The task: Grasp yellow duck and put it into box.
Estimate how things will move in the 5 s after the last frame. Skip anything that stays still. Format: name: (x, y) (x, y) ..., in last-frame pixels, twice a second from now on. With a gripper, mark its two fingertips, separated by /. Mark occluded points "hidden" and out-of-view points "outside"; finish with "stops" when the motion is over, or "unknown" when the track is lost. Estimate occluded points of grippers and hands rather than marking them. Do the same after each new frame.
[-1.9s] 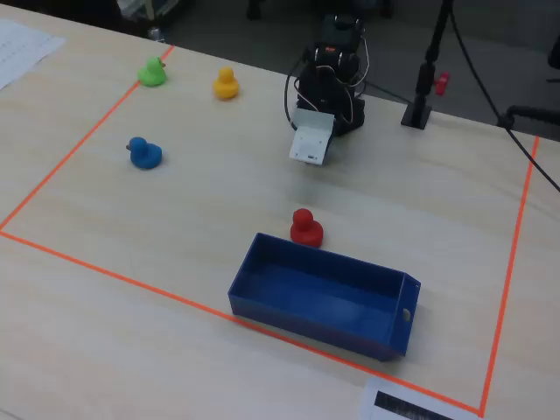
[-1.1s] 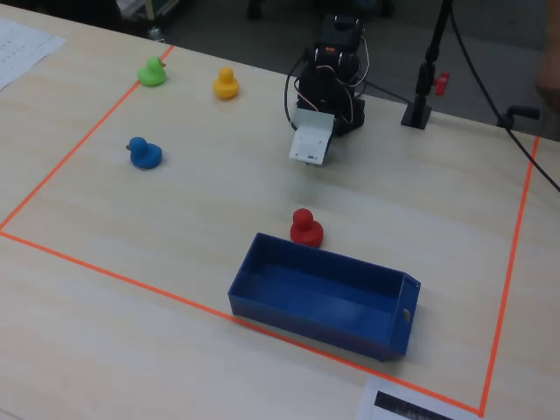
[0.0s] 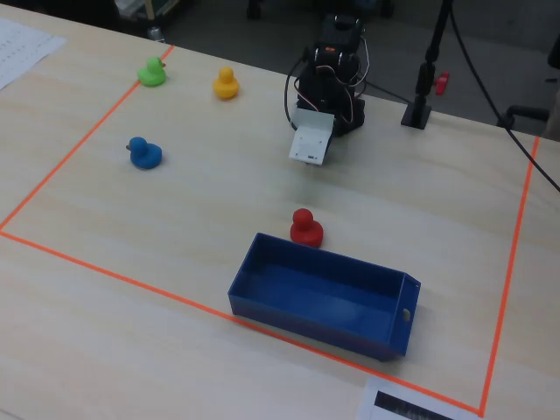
black robot gripper: (307, 163)/(314, 163) (307, 163)/(314, 163) (282, 157)/(290, 158) (229, 118)/(235, 120) (161, 52)/(163, 56) outside outside (216, 66)/(213, 74) (218, 68)/(214, 77) (223, 72)/(218, 81) (230, 78)/(226, 87)

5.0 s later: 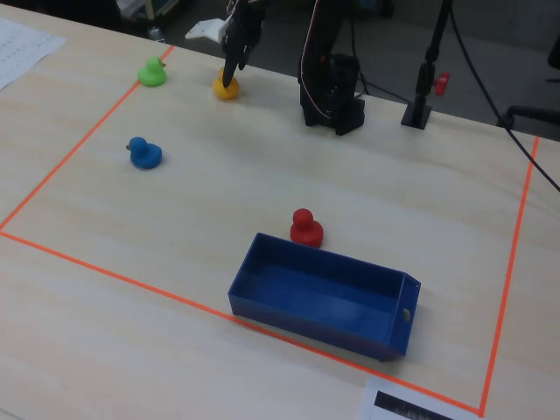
yellow rubber duck: (226, 84) (226, 84) (224, 83) (214, 77) (204, 71) (225, 120) (253, 182) (281, 244) (280, 266) (272, 277) (268, 284)
black robot gripper: (230, 78)/(226, 87) (219, 76)/(212, 85) (219, 76)/(213, 85) (212, 69)/(208, 77) (204, 63)/(203, 69) (222, 110)/(226, 116) (247, 170)/(256, 176) (271, 230)/(286, 236) (270, 240)/(288, 245) (264, 238)/(282, 241) (267, 224)/(284, 227)

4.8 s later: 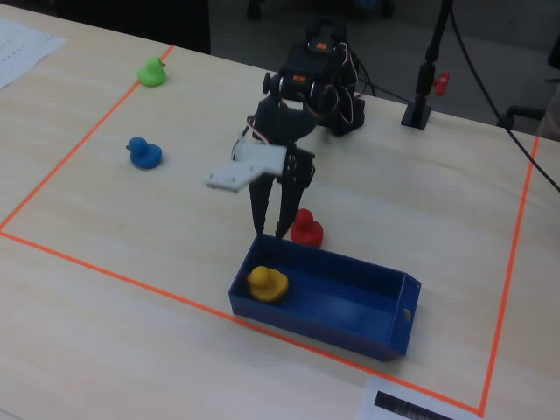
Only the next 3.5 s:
black robot gripper: (260, 236)/(278, 239) (277, 206)/(293, 209) (294, 176)/(307, 178) (305, 158)/(316, 160) (305, 159)/(316, 161) stops

